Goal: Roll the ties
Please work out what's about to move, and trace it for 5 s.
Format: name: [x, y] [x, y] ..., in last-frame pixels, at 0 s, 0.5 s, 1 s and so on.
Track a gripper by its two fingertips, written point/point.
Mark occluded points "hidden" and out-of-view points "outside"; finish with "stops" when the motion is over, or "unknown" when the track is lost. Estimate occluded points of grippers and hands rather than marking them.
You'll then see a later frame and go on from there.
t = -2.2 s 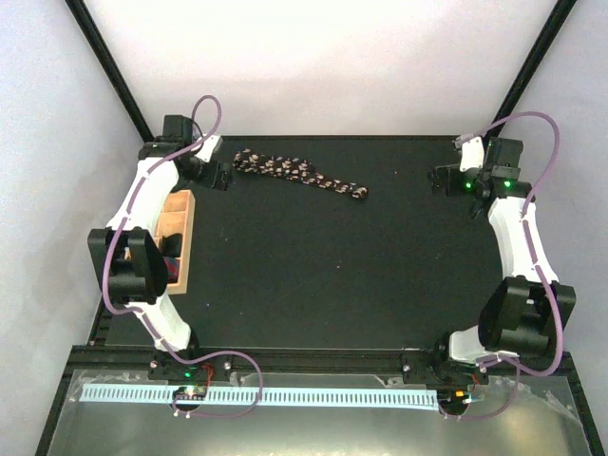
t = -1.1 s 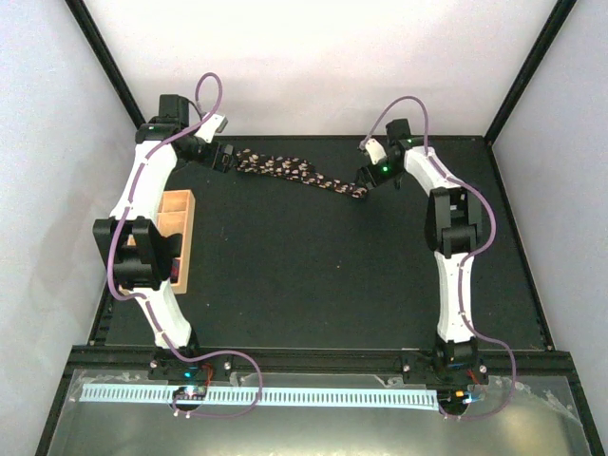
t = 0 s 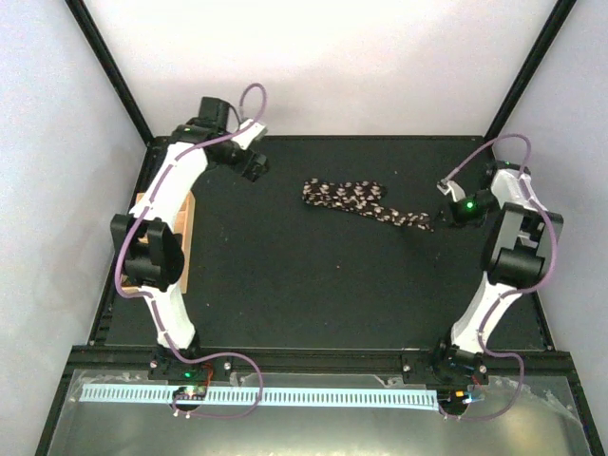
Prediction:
black floral tie: [358, 201] [334, 208] [315, 214] [313, 214] [313, 214] [314, 215] [333, 233] [363, 256] [376, 253] stops
left gripper: [255, 181]/[268, 168] [252, 192]/[266, 177] [239, 212]/[252, 198] [256, 240]/[273, 228] [258, 239]/[275, 226] [258, 233]/[275, 220] [253, 244]/[271, 233] [244, 261]/[264, 254] [241, 262]/[260, 260] [238, 272]/[256, 270] [239, 277]/[253, 274]
right gripper: [433, 219]/[437, 224] [337, 224]/[346, 228] [316, 216]/[332, 221] [370, 198]/[384, 205] [369, 202]/[383, 208] [370, 204]/[381, 209] [398, 217]/[406, 221] [442, 231]/[448, 236] [455, 237]/[462, 242] stops

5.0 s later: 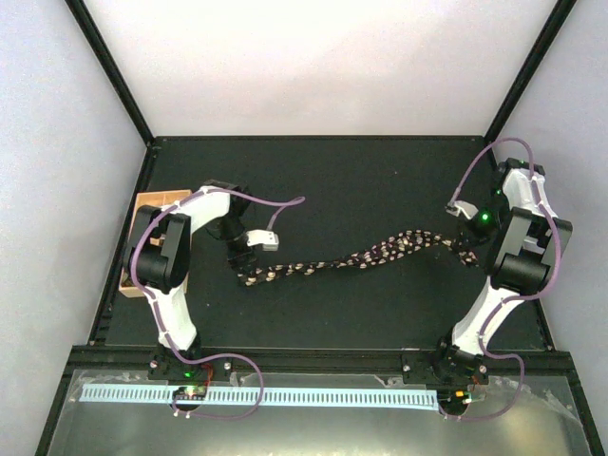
black floral tie: [376, 255] [388, 254] [399, 253] [406, 256] [407, 256] [407, 257] [417, 258] [433, 257] [438, 256] [441, 257] [443, 259]
left gripper: [239, 277]/[253, 275] [252, 249]/[259, 246] [262, 230]/[264, 226] [258, 248]/[259, 244] [244, 243]/[252, 229] [237, 211]/[253, 189] [245, 236]/[268, 224] [279, 251]/[299, 248] [298, 256]/[313, 254] [302, 264]/[317, 263] [305, 276]/[320, 274]
right gripper: [456, 241]/[463, 246] [468, 252]/[475, 257] [479, 260]/[487, 264] [483, 251]/[493, 256] [468, 238]/[481, 243] [423, 248]/[435, 254] [445, 257]/[454, 263] [458, 248]/[469, 253] [436, 250]/[447, 255] [430, 259]/[441, 265] [442, 267]/[453, 272]

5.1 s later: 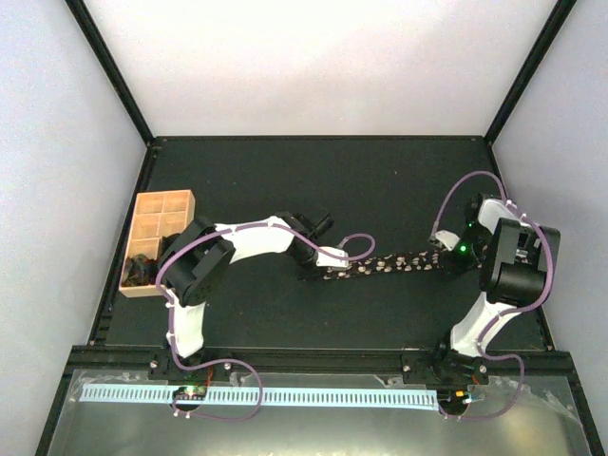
left gripper: [305, 277]/[320, 276] [306, 272]/[321, 270] [307, 269]/[323, 265] [302, 267]/[323, 261] [296, 251]/[323, 240] [291, 272]/[313, 263] [290, 276]/[314, 267] [292, 276]/[315, 267] [300, 271]/[319, 265] [320, 262]/[335, 257] [329, 261]/[343, 257]
right gripper: [444, 268]/[455, 274] [434, 251]/[447, 258] [433, 251]/[446, 256] [427, 221]/[442, 230] [400, 184]/[418, 203] [358, 235]/[378, 244] [350, 253]/[369, 258] [350, 260]/[364, 263] [349, 260]/[364, 263] [348, 260]/[362, 263] [351, 256]/[367, 260]

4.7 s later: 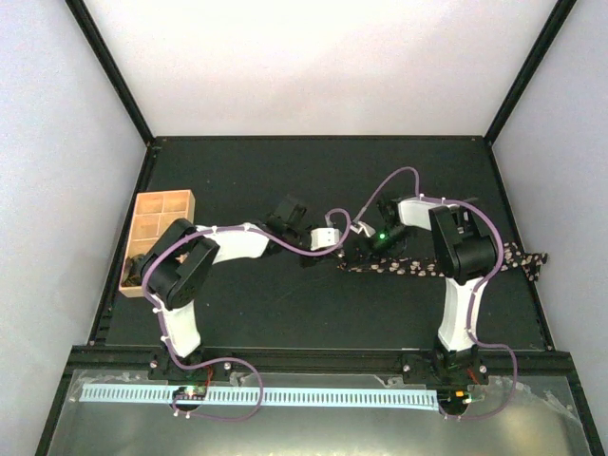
left gripper: [328, 258]/[341, 255] [330, 262]/[344, 259] [330, 265]/[345, 260] [329, 266]/[345, 261] [329, 268]/[346, 262] [330, 268]/[348, 261] [331, 271]/[350, 263] [332, 272]/[351, 262] [334, 273]/[352, 263] stops
right gripper: [348, 259]/[362, 263] [353, 254]/[370, 258] [356, 254]/[373, 258] [357, 255]/[374, 259] [359, 256]/[375, 260] [363, 254]/[380, 259] [367, 254]/[384, 258] [368, 258]/[384, 262] [367, 259]/[383, 262] [365, 259]/[380, 262] [363, 259]/[377, 262]

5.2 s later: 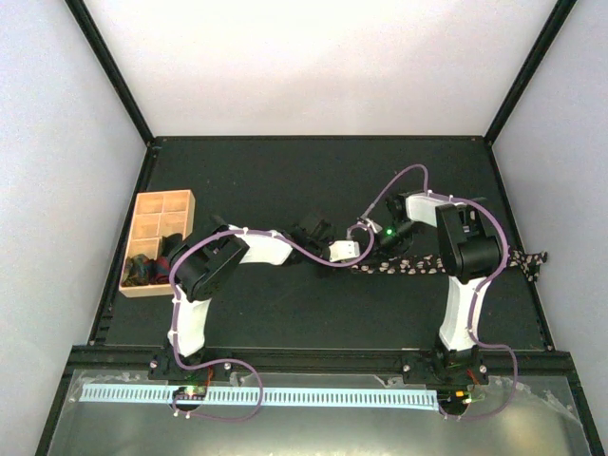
left gripper: [337, 273]/[352, 266] [309, 281]/[333, 268] [313, 279]/[338, 268] [321, 275]/[345, 266] [333, 275]/[351, 266] [333, 275]/[351, 266] [333, 275]/[351, 266] [323, 281]/[343, 269] [331, 279]/[351, 267] [332, 278]/[352, 267] [326, 280]/[349, 268]

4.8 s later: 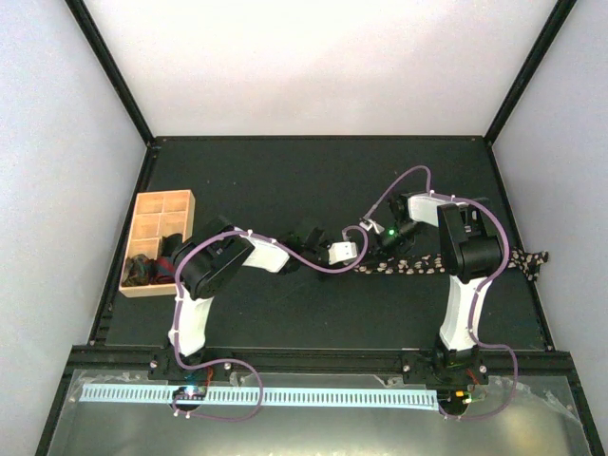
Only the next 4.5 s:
left gripper: [332, 278]/[352, 267] [315, 284]/[340, 272] [323, 285]/[345, 273] [327, 278]/[347, 268] [331, 273]/[350, 265] [329, 276]/[349, 267] [323, 282]/[345, 270] [321, 286]/[343, 273] [330, 279]/[349, 269] [330, 276]/[349, 266]

